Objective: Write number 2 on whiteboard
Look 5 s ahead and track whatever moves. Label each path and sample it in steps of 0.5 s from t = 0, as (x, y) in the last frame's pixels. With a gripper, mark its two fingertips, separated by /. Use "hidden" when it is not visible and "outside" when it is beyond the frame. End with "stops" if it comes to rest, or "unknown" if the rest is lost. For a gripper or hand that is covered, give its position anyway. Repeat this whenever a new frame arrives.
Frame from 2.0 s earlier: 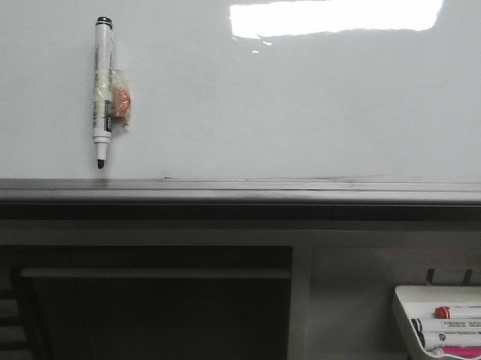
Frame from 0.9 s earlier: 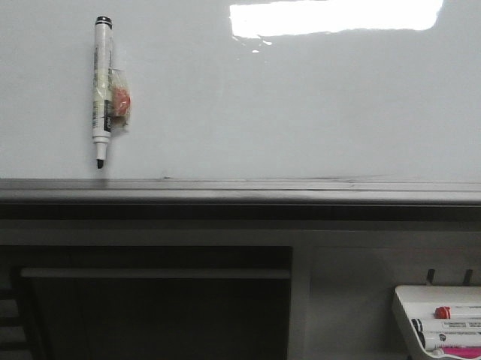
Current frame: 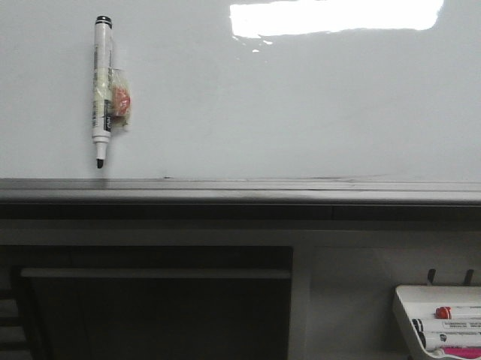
white marker with taped red magnet: (104, 92) (104, 92) (104, 92) (104, 92) (122, 89) (146, 86) (157, 94) (156, 99) (180, 77) (234, 46) (289, 35)
left gripper: outside outside (26, 43)/(0, 11) (116, 99)/(75, 57) (136, 130)/(98, 86) (133, 153)/(103, 106) (129, 176)/(106, 129) (128, 177)/(108, 130) (128, 161)/(110, 114) outside outside
right gripper: outside outside outside outside outside outside (232, 78)/(213, 38) (144, 99)/(125, 65) (196, 62)/(179, 37) (249, 32)/(236, 16) (306, 18)/(295, 6)

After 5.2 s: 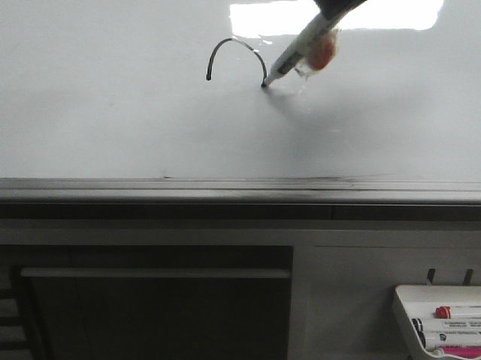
white marker with taped red magnet: (311, 37) (295, 81) (321, 71) (225, 62) (159, 37) (124, 36) (114, 90) (119, 93) stops
left gripper: outside outside outside (169, 107)/(140, 61) (170, 97)/(135, 61) (149, 78)/(124, 48) (138, 119)/(143, 66) (131, 70)/(116, 40) (86, 7)/(68, 0) outside outside
right gripper: (330, 17)/(319, 5) (307, 69)/(294, 53) (344, 50)/(327, 31) (253, 31)/(235, 10) (200, 18)/(185, 1) (201, 13)/(186, 0) outside outside outside outside outside

